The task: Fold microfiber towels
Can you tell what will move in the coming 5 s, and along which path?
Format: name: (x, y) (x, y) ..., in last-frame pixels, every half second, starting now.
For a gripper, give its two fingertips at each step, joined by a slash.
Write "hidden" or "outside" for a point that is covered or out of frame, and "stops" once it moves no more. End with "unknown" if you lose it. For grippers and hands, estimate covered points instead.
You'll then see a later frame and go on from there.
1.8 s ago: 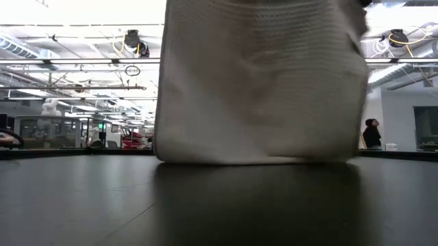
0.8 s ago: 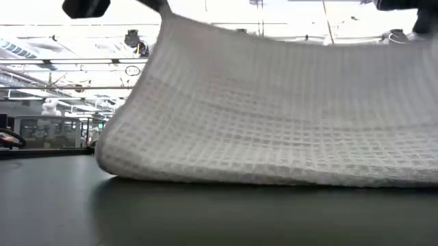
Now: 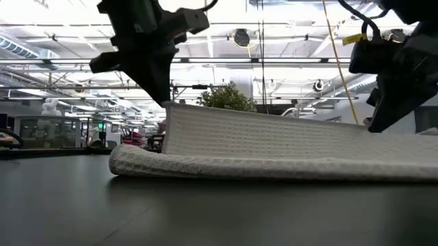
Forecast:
light grey waffle towel: (281, 150) (281, 151) (281, 163) stops
robot's left gripper: (166, 107)/(166, 107) (170, 111)/(170, 111) (168, 114)/(176, 113) (184, 99)/(188, 96) (182, 95)/(183, 94) (186, 95)/(188, 94) (188, 96)/(190, 95) (182, 90)/(184, 88) (170, 85)/(169, 81) (155, 94)/(148, 81) (161, 95)/(148, 88)
robot's right gripper: (374, 131)/(374, 131) (362, 132)/(362, 132) (352, 131)/(351, 131) (374, 114)/(371, 119) (371, 84)/(367, 91) (360, 87)/(357, 93) (397, 67)/(393, 76) (421, 19)/(413, 28) outside/(432, 103) outside/(434, 103) outside

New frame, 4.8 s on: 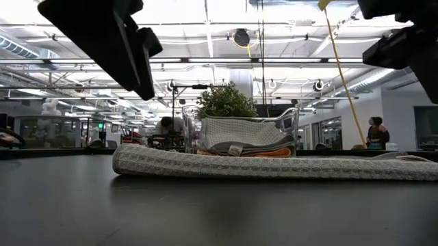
light grey waffle towel: (281, 165) (281, 166) (282, 167) (283, 168) (287, 168) (297, 168) stops
robot's left gripper: (150, 97)/(135, 87) (150, 141)/(131, 141) (149, 164)/(132, 169) (158, 163)/(145, 166) (159, 163)/(146, 166) (169, 159)/(159, 161) (178, 158)/(171, 160) (176, 158)/(169, 160) (159, 162)/(143, 165) (152, 177)/(136, 183) (151, 177)/(147, 180)

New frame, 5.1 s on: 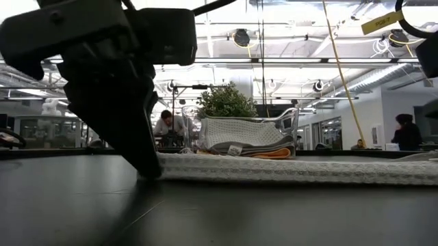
light grey waffle towel: (300, 169) (302, 152) (313, 150) (317, 150) (314, 152) (310, 154) (308, 155) (308, 155) (307, 157) (307, 159) (310, 160)
robot's left gripper: (151, 178)/(150, 178) (165, 142)/(166, 142) (189, 136)/(190, 136) (198, 137)/(199, 137) (191, 140)/(193, 139) (193, 139)/(195, 139) (195, 138)/(197, 138) (195, 138)/(197, 137) (194, 139)/(196, 139) (187, 142)/(198, 141) (190, 139)/(201, 137)
robot's right gripper: outside outside outside (404, 134)/(404, 134) (417, 151)/(417, 151) (403, 148)/(397, 147) (372, 107)/(369, 110) (372, 130)/(368, 133) (394, 166)/(387, 166) (395, 165)/(388, 165) (406, 167)/(398, 167)

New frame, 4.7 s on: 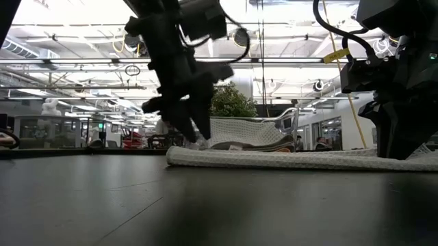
light grey waffle towel: (307, 159) (313, 161) stops
robot's left gripper: (195, 142)/(208, 138) (185, 146)/(196, 145) (180, 165)/(193, 162) (197, 149)/(210, 144) (191, 112)/(200, 106) (197, 115)/(204, 112) (206, 114)/(210, 111) (206, 114)/(211, 111) (208, 122)/(209, 120) (207, 134)/(207, 133) (205, 149)/(204, 148)
robot's right gripper: (396, 166)/(389, 165) (432, 168)/(420, 168) (402, 111)/(394, 117) (414, 107)/(409, 113) (433, 120)/(426, 123) (435, 121)/(428, 124) outside/(433, 128) outside outside outside outside/(437, 145)

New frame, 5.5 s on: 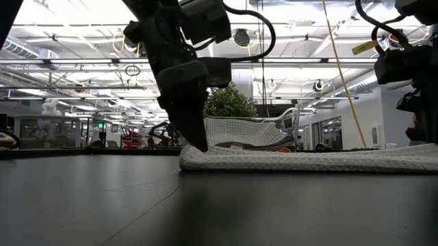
light grey waffle towel: (315, 159) (321, 156) (333, 149) (339, 149) (341, 155) (336, 159) (333, 161) (334, 160) (334, 160) (332, 160) (323, 152)
robot's left gripper: (203, 151)/(205, 150) (203, 149)/(205, 146) (204, 135)/(208, 130) (204, 122)/(208, 117) (210, 121)/(216, 116) (213, 120)/(219, 116) (219, 116)/(224, 112) (235, 112)/(235, 108) (242, 136)/(242, 135) (237, 155)/(237, 153) (243, 130)/(243, 129)

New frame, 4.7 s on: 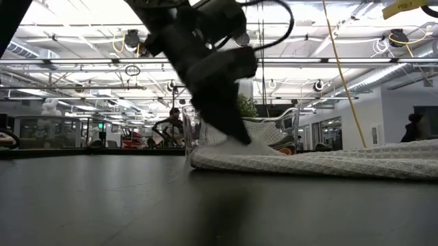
light grey waffle towel: (331, 160) (318, 147) (301, 151) (291, 153) (282, 154) (272, 155) (264, 155) (264, 155) (267, 155) (267, 155) (270, 152)
robot's left gripper: (247, 143)/(248, 140) (208, 128)/(208, 127) (191, 121)/(190, 119) (180, 123)/(176, 119) (182, 124)/(179, 121) (130, 115)/(123, 110) (139, 129)/(135, 129) (149, 92)/(144, 85) (149, 102)/(150, 103) (190, 163)/(191, 163) (189, 172)/(189, 172)
robot's right gripper: outside outside outside outside outside (414, 178)/(409, 177) (354, 170)/(354, 170) (345, 168)/(344, 168) (341, 168)/(341, 167) (341, 167)/(340, 167) (339, 122)/(339, 122)

